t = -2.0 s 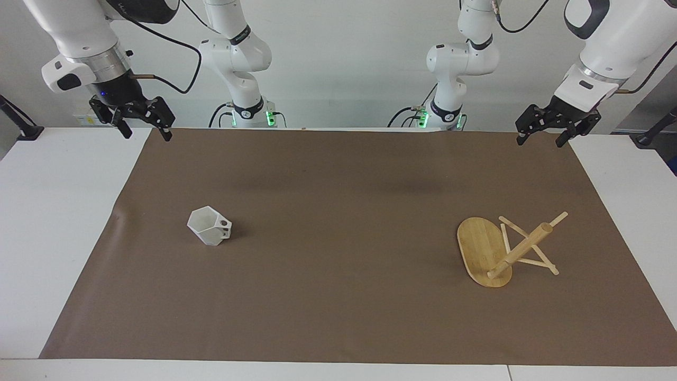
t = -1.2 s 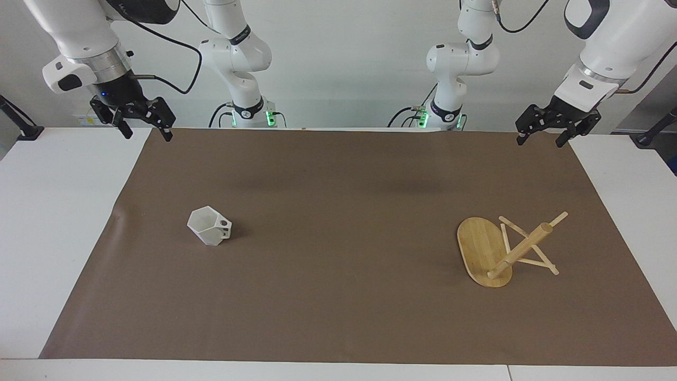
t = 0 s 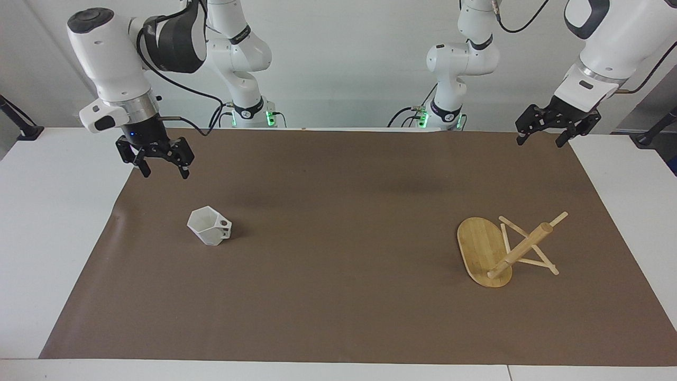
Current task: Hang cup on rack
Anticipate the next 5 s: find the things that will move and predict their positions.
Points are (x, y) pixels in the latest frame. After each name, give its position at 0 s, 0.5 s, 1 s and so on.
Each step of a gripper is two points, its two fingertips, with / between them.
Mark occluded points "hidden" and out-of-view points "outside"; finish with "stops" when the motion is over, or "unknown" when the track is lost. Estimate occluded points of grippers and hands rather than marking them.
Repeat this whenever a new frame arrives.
white hexagonal cup: (209, 225) (209, 225) (209, 225) (209, 225) (209, 225) (209, 225) (210, 225) (215, 226) (222, 223) (249, 212) (307, 193)
robot's right gripper: (149, 175)/(185, 177) (162, 204)/(196, 205) (171, 222)/(203, 223) (174, 228)/(206, 228) (176, 230)/(205, 230) (180, 231)/(204, 231) (190, 230)/(204, 230) (198, 230)/(199, 230) (201, 230)/(202, 230) (222, 218)/(224, 218) (293, 199)/(294, 199)

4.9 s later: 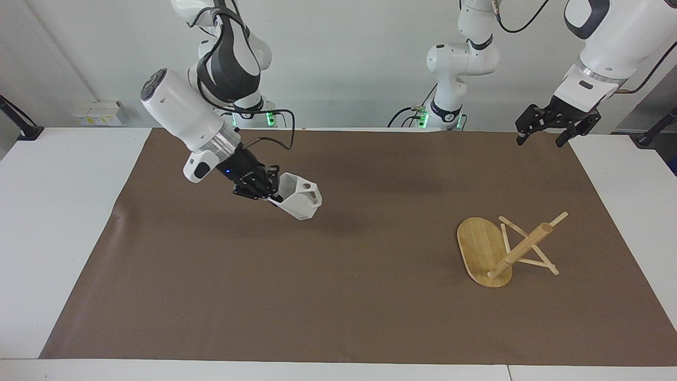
white hexagonal cup: (297, 197) (358, 174) (391, 157) (411, 146) (416, 144) (419, 143) (425, 142) (428, 142) stops
robot's left gripper: (522, 142)/(558, 143) (521, 141)/(558, 142) (522, 144)/(554, 139) (502, 152)/(519, 139) (496, 169)/(490, 145) (473, 174)/(463, 145) (444, 164)/(440, 134) (442, 162)/(438, 133) (441, 164)/(436, 140) (441, 163)/(436, 142) (446, 160)/(440, 139)
robot's right gripper: (282, 203)/(283, 202) (340, 184)/(341, 183) (371, 168)/(372, 167) (394, 157)/(396, 155) (397, 155)/(399, 154) (399, 154)/(400, 153) (409, 153)/(411, 151) (410, 153)/(411, 152) (410, 153)/(411, 152) (410, 153)/(412, 151) (403, 158)/(418, 145)

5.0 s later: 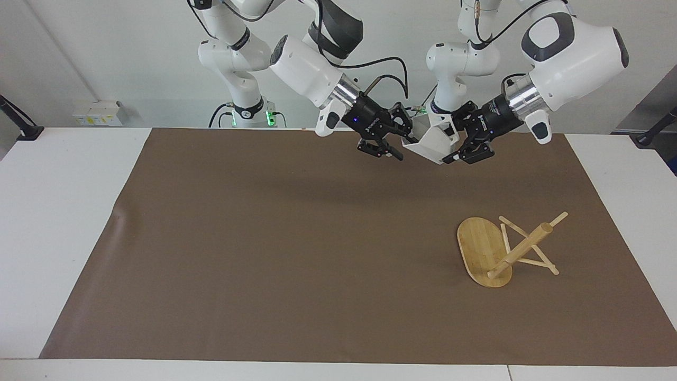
white hexagonal cup: (432, 140) (435, 148) (447, 176) (458, 198) (468, 217) (474, 226) (486, 232) (499, 237) (502, 238) stops
robot's left gripper: (446, 160)/(440, 139) (454, 169)/(444, 148) (466, 189)/(449, 169) (477, 203)/(456, 186) (482, 217)/(460, 203) (488, 224)/(466, 212) (494, 229)/(472, 218) (504, 229)/(482, 220) (505, 231)/(484, 223) stops
robot's right gripper: (403, 158)/(418, 145) (392, 162)/(419, 138) (342, 192)/(372, 174) (268, 206)/(302, 194) (203, 204)/(239, 198) (178, 194)/(214, 192) (160, 169)/(198, 167) (155, 149)/(193, 148) (147, 147)/(185, 147) (140, 146)/(178, 147) (140, 147)/(178, 147)

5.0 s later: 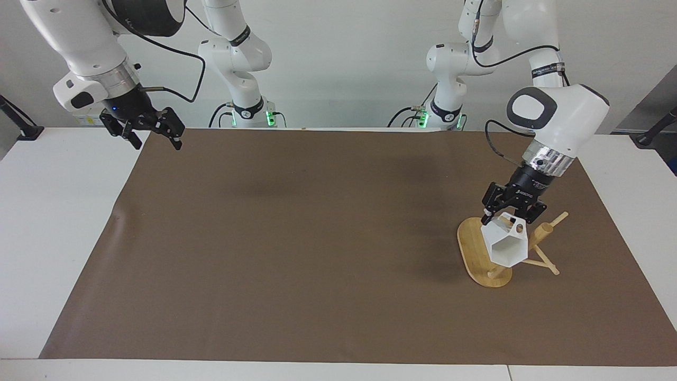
robot's left gripper: (507, 232)/(486, 224) (510, 232)/(488, 224) (509, 232)/(488, 224) (515, 231)/(488, 222) (524, 228)/(492, 216) (527, 214)/(494, 196) (521, 192)/(498, 166) (517, 181)/(515, 159) (511, 166)/(532, 154) (513, 151)/(548, 149) (514, 140)/(551, 141)
robot's right gripper: (140, 147)/(178, 147) (140, 147)/(177, 147) (136, 146)/(173, 147) (133, 146)/(170, 147) (129, 150)/(167, 151) (125, 152)/(163, 154) stops

